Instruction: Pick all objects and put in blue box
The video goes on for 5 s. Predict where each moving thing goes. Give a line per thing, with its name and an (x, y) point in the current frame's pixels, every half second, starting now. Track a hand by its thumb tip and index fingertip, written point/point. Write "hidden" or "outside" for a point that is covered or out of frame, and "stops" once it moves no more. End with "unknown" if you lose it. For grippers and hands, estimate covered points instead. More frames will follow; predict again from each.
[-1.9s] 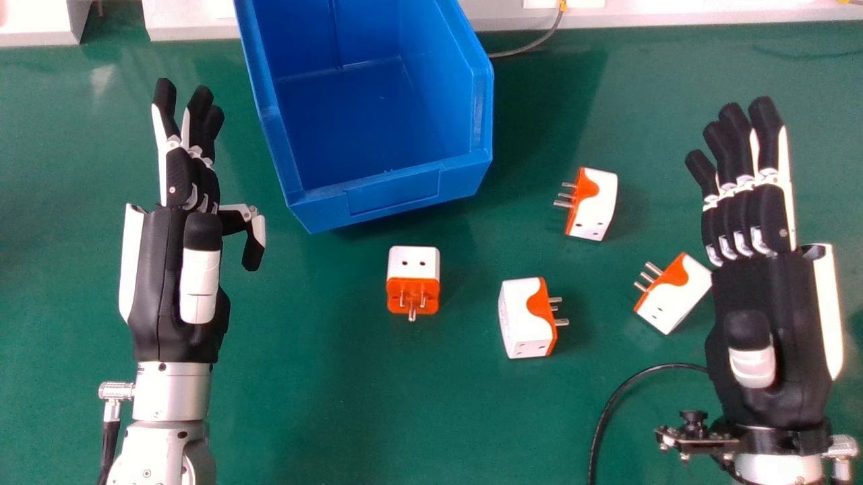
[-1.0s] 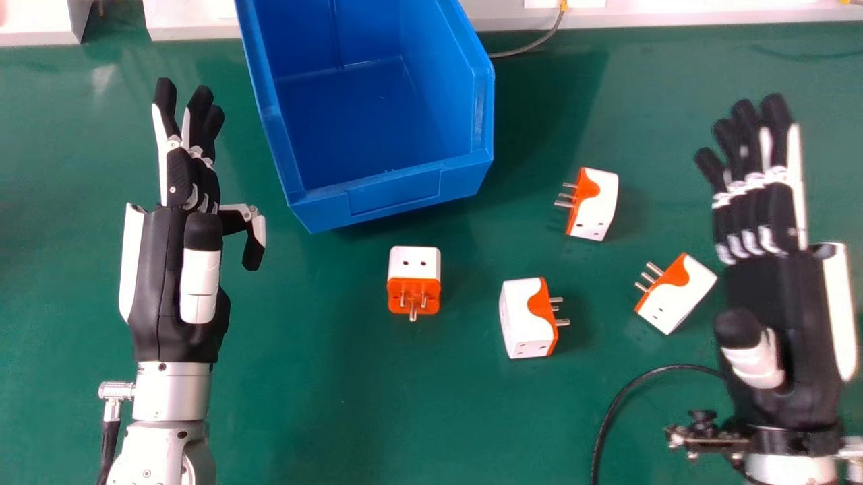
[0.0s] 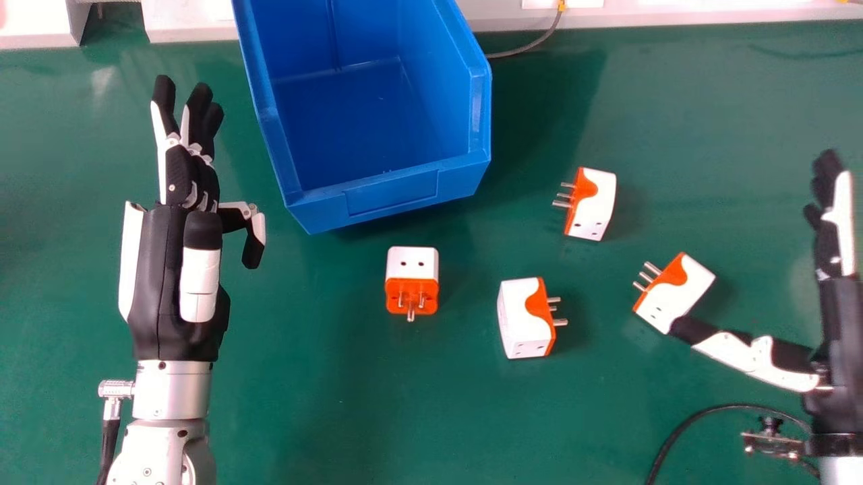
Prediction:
white and orange plug adapter: (674, 292) (674, 292) (674, 292) (674, 292) (674, 292) (674, 292) (673, 291) (670, 289) (666, 287) (657, 285) (653, 283)
white and orange plug adapter: (529, 318) (529, 318) (529, 318) (529, 318) (529, 318) (529, 318) (527, 317) (525, 317) (522, 316) (515, 316) (511, 315)
white and orange plug adapter: (413, 282) (413, 282) (413, 282) (413, 282) (413, 282) (413, 282) (411, 282) (409, 282) (406, 282) (398, 282) (394, 282)
right robot hand: (676, 326)/(828, 156) (632, 352)/(748, 190) (612, 368)/(706, 208) (607, 380)/(690, 214) (618, 370)/(696, 206) (636, 353)/(717, 193) (641, 344)/(717, 190) (641, 334)/(716, 186) (632, 327)/(708, 182) (618, 323)/(693, 181) (608, 323)/(678, 182)

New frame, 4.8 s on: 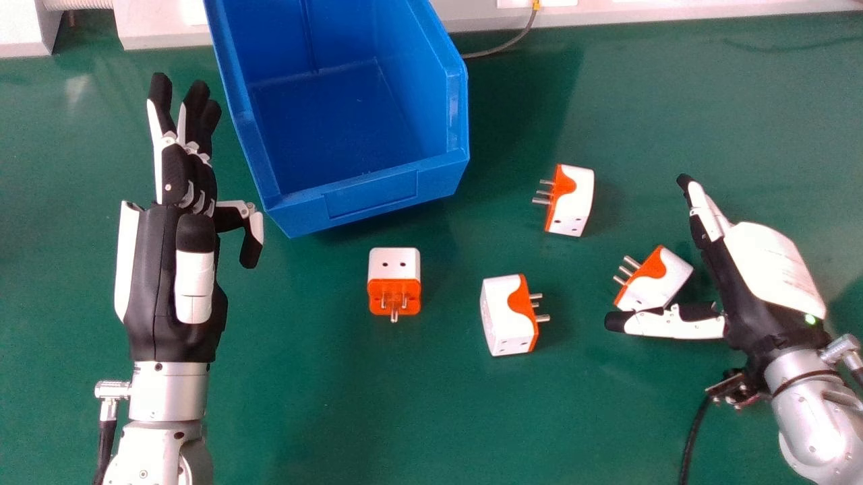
white and orange plug adapter: (653, 283) (653, 283) (647, 291) (639, 300) (629, 276) (619, 252) (563, 132) (492, 37) (411, 3) (376, 4) (376, 13)
white and orange plug adapter: (394, 282) (394, 282) (396, 282) (399, 282) (403, 280) (407, 279) stops
left robot hand: (197, 222)/(160, 78) (197, 222)/(160, 78) (197, 222)/(160, 78) (197, 222)/(159, 78) (198, 222)/(162, 78) (200, 222)/(164, 78) (210, 215)/(176, 77) (218, 205)/(186, 73) (227, 196)/(192, 65) (232, 191)/(195, 60) (227, 189)/(191, 58)
right robot hand: (610, 321)/(684, 181) (605, 326)/(669, 185) (600, 334)/(641, 214) (596, 342)/(610, 249) (586, 321)/(598, 230) (576, 299)/(587, 210) (514, 191)/(523, 83) (442, 101)/(451, 4) (366, 55)/(377, 0) (334, 48)/(342, 0) (342, 61)/(344, 0)

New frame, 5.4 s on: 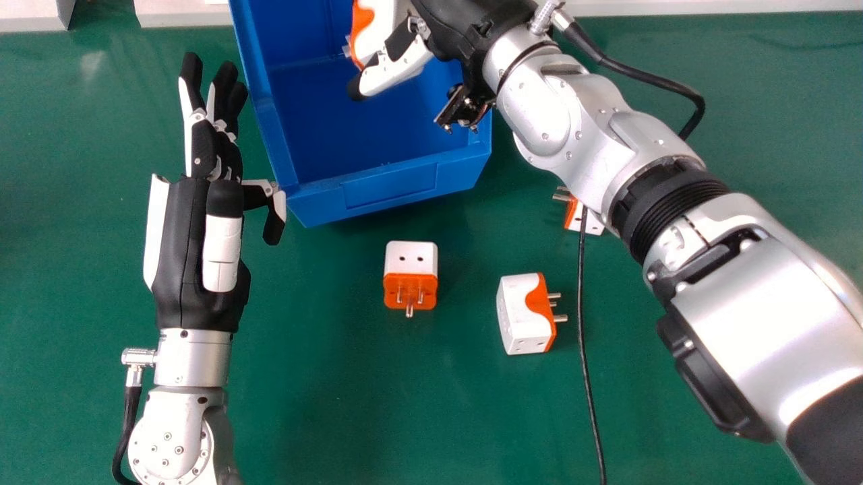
white and orange plug adapter: (378, 31) (355, 57) (382, 65) (379, 69) stops
left robot hand: (227, 189)/(191, 58) (225, 189)/(190, 58) (224, 190)/(189, 54) (224, 197)/(191, 58) (215, 202)/(179, 65) (218, 202)/(181, 64) stops
right robot hand: (355, 90)/(347, 0) (365, 123)/(352, 0) (372, 79)/(378, 0) (506, 198)/(533, 0) (548, 322)/(573, 111) (531, 361)/(549, 169) (523, 382)/(523, 195) (529, 406)/(505, 225) (539, 415)/(493, 240) (544, 406)/(493, 239) (536, 391)/(490, 235)

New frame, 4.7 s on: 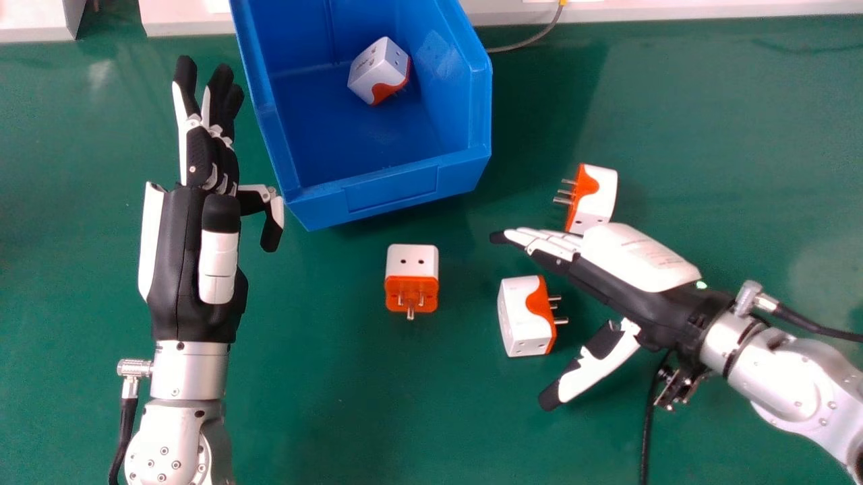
white and orange plug adapter: (527, 315) (524, 314) (524, 314) (527, 317) (528, 317) (533, 275) (517, 184) (448, 79) (384, 14) (370, 12) (368, 26)
left robot hand: (221, 203)/(186, 61) (224, 204)/(189, 61) (226, 205)/(191, 61) (225, 204)/(191, 61) (224, 202)/(190, 59) (221, 202)/(188, 59) (225, 199)/(191, 58) (231, 194)/(196, 57) (235, 191)/(198, 54) stops
right robot hand: (545, 401)/(495, 237) (530, 384)/(487, 234) (525, 375)/(482, 250) (530, 379)/(483, 280) (531, 373)/(489, 284) (532, 331)/(496, 238) (511, 246)/(483, 137) (435, 141)/(417, 44) (363, 67)/(353, 0) (345, 59)/(339, 0) (346, 79)/(338, 0)

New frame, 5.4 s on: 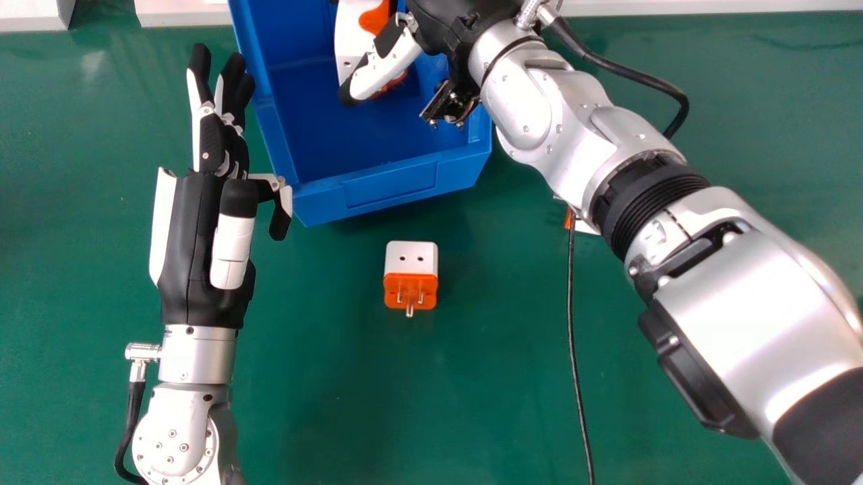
white and orange plug adapter: (379, 70) (373, 65) (364, 57) stops
white and orange plug adapter: (367, 36) (337, 49) (299, 71) stops
right robot hand: (347, 96)/(337, 0) (338, 60)/(341, 0) (334, 4)/(364, 0) (514, 182)/(523, 0) (512, 266)/(504, 57) (473, 341)/(467, 148) (457, 364)/(425, 176) (441, 388)/(383, 203) (460, 373)/(394, 194) (455, 379)/(385, 212) (431, 381)/(361, 225)

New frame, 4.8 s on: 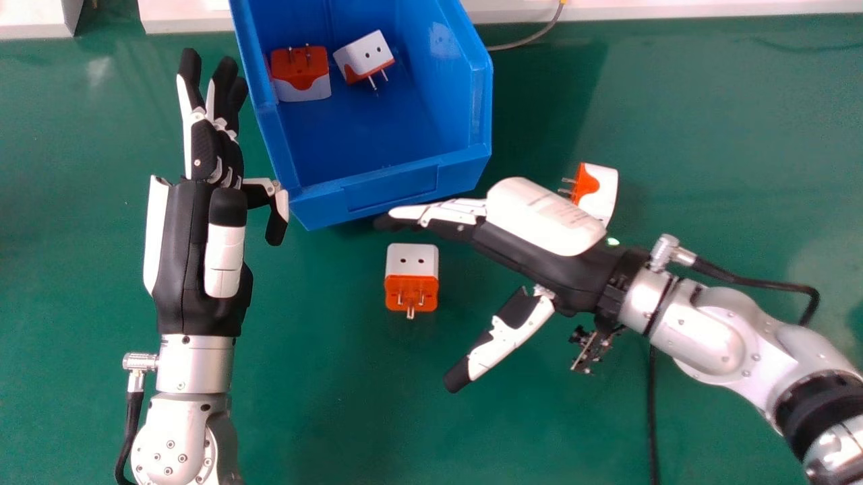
right robot hand: (452, 383)/(380, 222) (401, 378)/(333, 230) (383, 380)/(319, 245) (397, 369)/(335, 241) (425, 346)/(368, 224) (430, 348)/(374, 230) (415, 338)/(363, 222) (413, 339)/(358, 220) (437, 327)/(372, 241) (447, 317)/(393, 250) (447, 307)/(401, 245)

